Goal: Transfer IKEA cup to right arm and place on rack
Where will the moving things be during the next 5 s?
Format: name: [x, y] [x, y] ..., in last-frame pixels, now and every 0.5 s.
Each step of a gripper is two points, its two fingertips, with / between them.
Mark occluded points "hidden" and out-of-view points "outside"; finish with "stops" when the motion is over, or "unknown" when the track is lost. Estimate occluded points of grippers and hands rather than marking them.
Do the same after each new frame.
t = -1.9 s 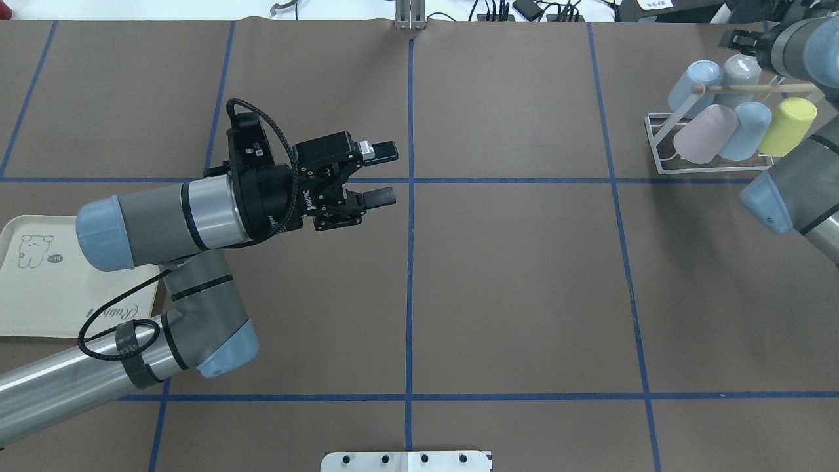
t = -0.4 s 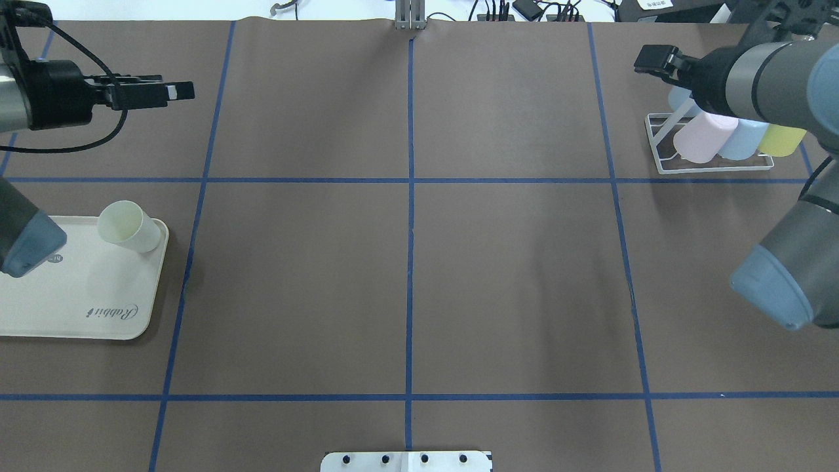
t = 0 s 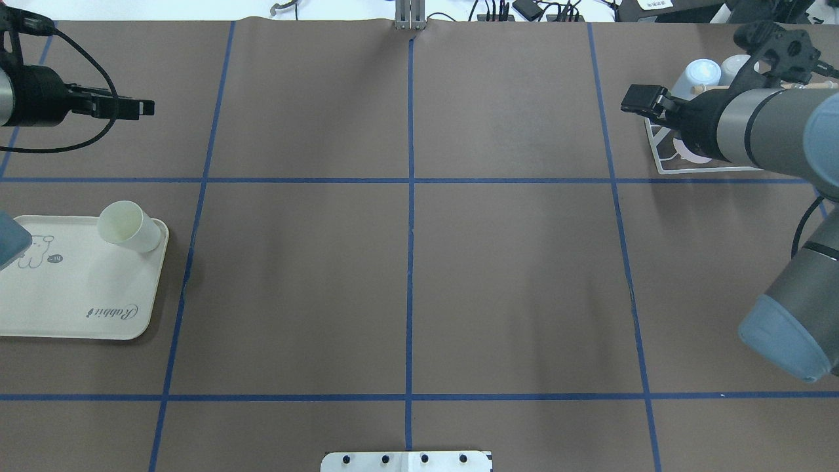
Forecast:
cream white cup: [130, 227] [130, 227] [130, 227] [130, 227] [130, 227] [130, 227] [130, 228] [146, 186] [211, 161] [254, 151] [293, 143]
robot's left gripper: [113, 97]/[154, 109] [95, 148]/[137, 161] [97, 180]/[135, 193] [89, 196]/[126, 207] [91, 214]/[123, 224] [106, 229]/[123, 234] [117, 228]/[119, 229] [133, 186]/[134, 186] [194, 167]/[196, 167] [241, 153]/[242, 152] [299, 152]/[299, 150]
robot's right gripper: [627, 105]/[676, 130] [625, 114]/[673, 139] [617, 122]/[666, 146] [606, 130]/[655, 151] [599, 136]/[649, 157] [598, 139]/[647, 159] [596, 139]/[646, 159] [582, 129]/[630, 154] [492, 125]/[531, 170] [408, 107]/[434, 181] [352, 127]/[376, 205]

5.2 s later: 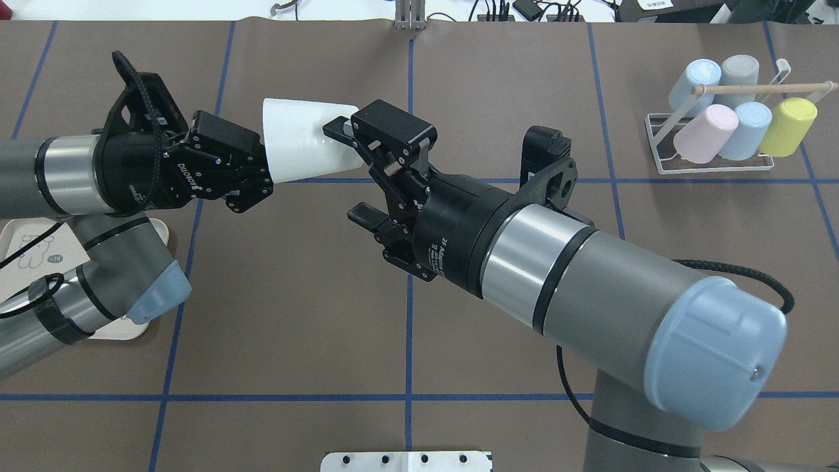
cream white cup: [312, 139] [316, 151] [317, 155] [320, 153] [321, 152] [331, 144] [432, 130] [551, 92] [656, 58] [751, 34] [811, 20]
robot's left gripper: [311, 162]/[311, 161] [317, 177]/[317, 176] [318, 180]/[318, 178] [320, 179]/[320, 177] [321, 180]/[320, 176] [320, 196]/[306, 159] [297, 172]/[275, 116] [287, 153]/[267, 101] [288, 150]/[272, 102] [293, 149]/[278, 102] [294, 150]/[280, 103]
robot's right gripper: [335, 130]/[356, 207] [336, 117]/[350, 199] [349, 104]/[353, 189] [348, 109]/[352, 190] [343, 116]/[345, 175] [355, 109]/[356, 168] [438, 108]/[443, 154] [563, 63]/[588, 92] [687, 4]/[725, 19] outside/[821, 1] outside

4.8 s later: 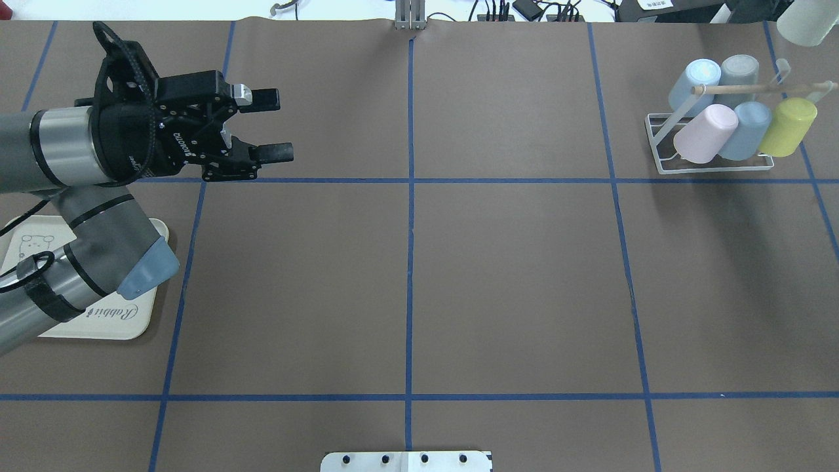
cream white cup: [809, 18] [808, 29] [802, 46] [783, 65] [771, 75] stops
robot's left gripper: [294, 149]/[280, 102] [292, 152]/[279, 105] [294, 154]/[281, 109] [300, 156]/[288, 112] [293, 146]/[285, 114] [205, 100]/[220, 95] [43, 40]/[85, 58] outside outside outside outside
robot's right gripper: outside [801, 3]/[838, 7] [791, 24]/[828, 28] [781, 34]/[822, 38] [768, 36]/[817, 40] outside outside outside outside outside outside

